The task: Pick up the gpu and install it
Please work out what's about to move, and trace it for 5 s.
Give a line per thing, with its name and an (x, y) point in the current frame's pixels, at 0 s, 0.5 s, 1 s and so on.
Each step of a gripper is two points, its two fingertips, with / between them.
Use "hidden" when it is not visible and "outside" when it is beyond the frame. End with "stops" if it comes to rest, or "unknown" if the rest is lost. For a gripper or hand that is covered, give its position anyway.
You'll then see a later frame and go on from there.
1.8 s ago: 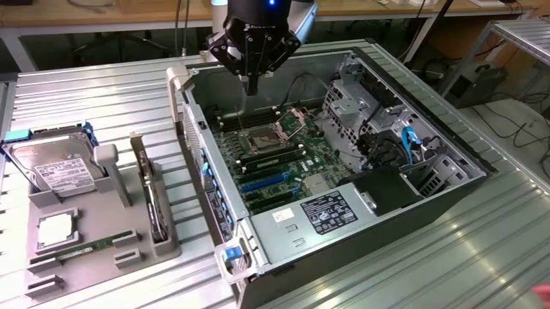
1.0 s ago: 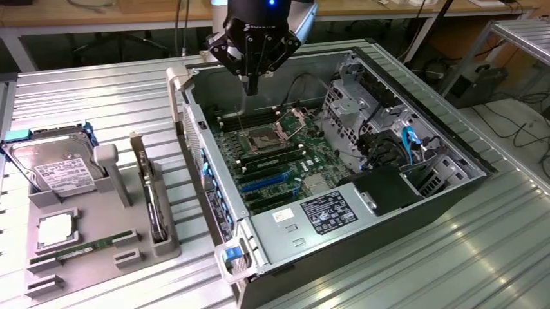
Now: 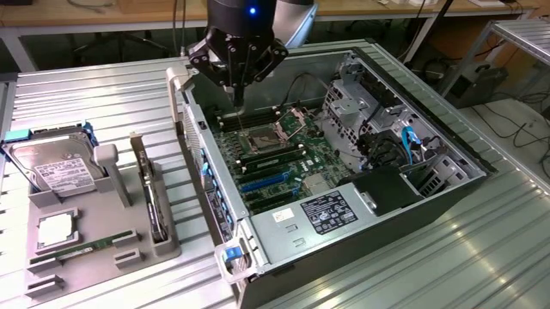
gripper: (237, 103)/(237, 103) (226, 109)/(226, 109) (211, 115)/(210, 115) (195, 121)/(195, 121) (178, 129)/(177, 129) (157, 138)/(157, 138) (140, 146)/(139, 146) (133, 150)/(133, 150) stops

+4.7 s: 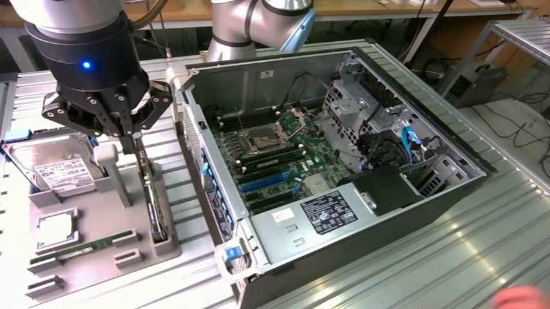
gripper: (133, 150)/(133, 150) (141, 149)/(126, 152) (146, 149)/(120, 154) (148, 156)/(122, 161) (150, 162)/(124, 167) (151, 167)/(126, 172) (153, 173)/(128, 178) (154, 177)/(130, 182) (155, 180)/(131, 186) (157, 185)/(133, 190) (158, 188)/(135, 194)

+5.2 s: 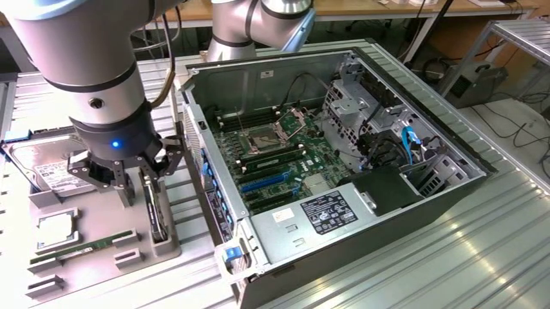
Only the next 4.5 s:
gripper: (158, 190)/(135, 195) (159, 193)/(136, 198) (160, 196)/(138, 201) (160, 196)/(138, 201) (161, 197)/(139, 202) (162, 198)/(141, 203) (163, 199)/(142, 204) (163, 199)/(142, 204) (159, 200)/(147, 203) (158, 200)/(147, 203)

